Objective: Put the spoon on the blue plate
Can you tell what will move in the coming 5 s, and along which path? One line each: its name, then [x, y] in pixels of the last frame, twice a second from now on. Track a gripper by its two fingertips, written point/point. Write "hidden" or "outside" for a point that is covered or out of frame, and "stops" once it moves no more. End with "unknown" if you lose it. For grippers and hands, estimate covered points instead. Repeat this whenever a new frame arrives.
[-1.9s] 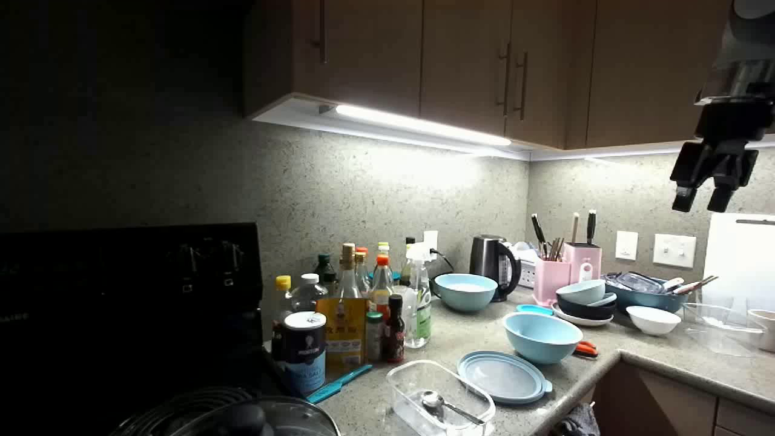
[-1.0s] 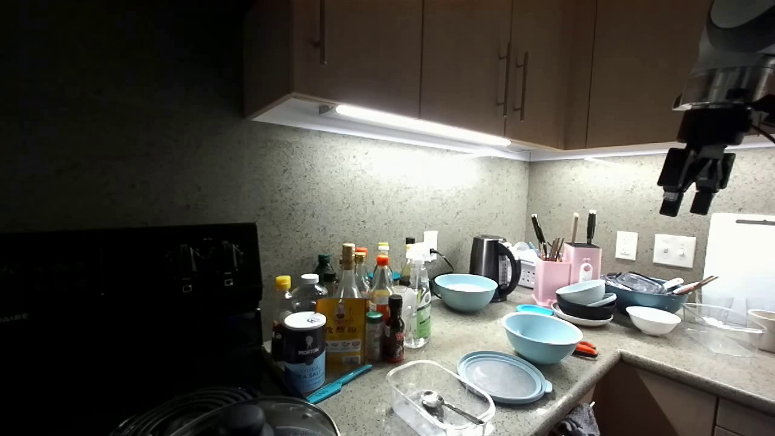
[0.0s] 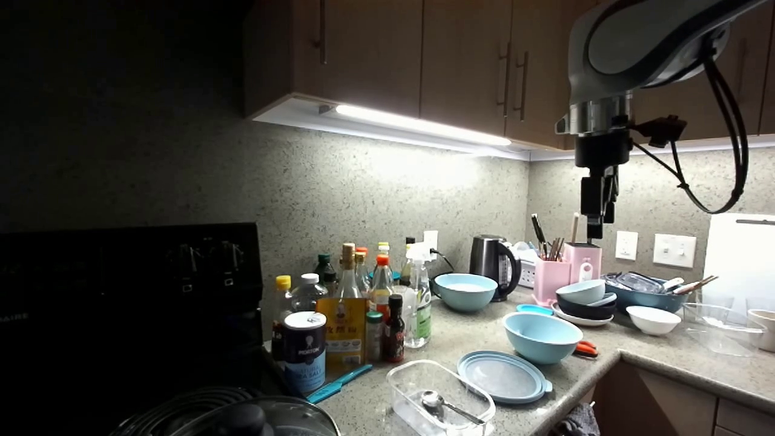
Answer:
gripper: [608, 223]/[596, 237] [551, 261]/[520, 262] [510, 291]/[471, 290] [509, 299]/[470, 299] [496, 339]/[457, 345] [487, 354]/[450, 366] [478, 382]/[441, 399] [471, 395]/[433, 412] [473, 384]/[436, 399] [473, 385]/[436, 399] [463, 394]/[426, 412]

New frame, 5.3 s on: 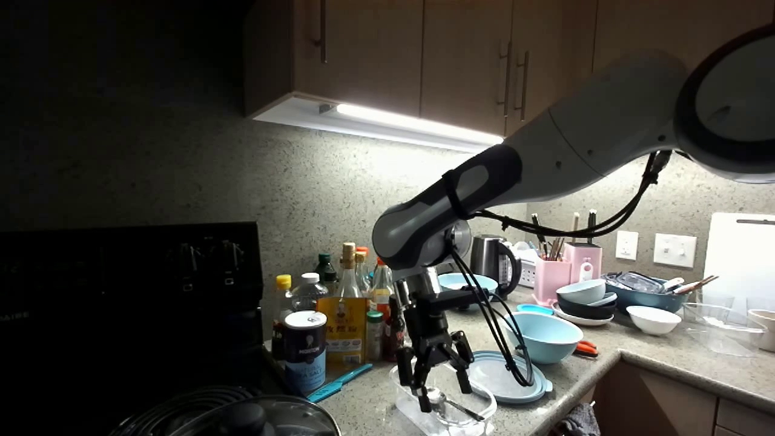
metal spoon: [451, 405] [452, 404] [453, 404] [453, 403] [453, 403] [452, 404] [452, 405] [449, 396] [447, 378] [466, 350] [500, 338]
gripper: [466, 393]/[429, 411] [463, 382]/[425, 397] [467, 379]/[430, 393] [475, 379]/[438, 392] [472, 390]/[435, 404] [474, 400]/[438, 415] [467, 406]/[447, 414] [456, 405]/[452, 407] [450, 388]/[446, 390] [466, 350]/[461, 351] [512, 344]/[507, 345]

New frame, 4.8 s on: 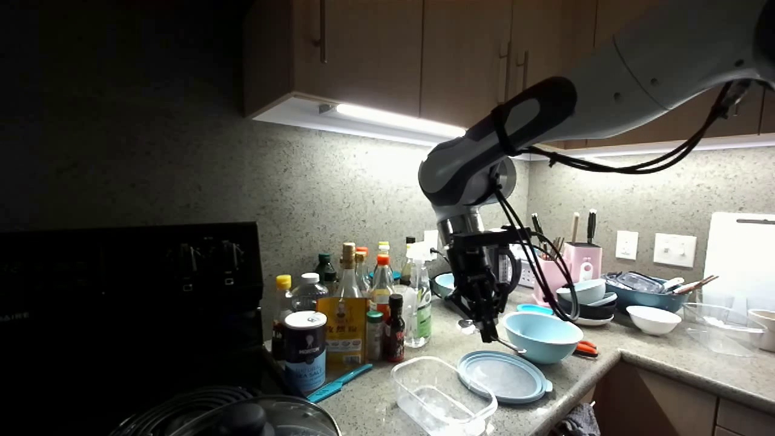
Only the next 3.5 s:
metal spoon: [489, 335] [510, 342] [507, 345] [507, 355] [510, 369] [513, 382] [516, 392] [516, 392]
gripper: [493, 341]/[489, 342] [514, 346]/[510, 347] [510, 347]/[506, 348] [513, 362]/[509, 363] [518, 371]/[514, 373] [523, 361]/[500, 367] [525, 354]/[494, 363] [531, 363]/[493, 373]

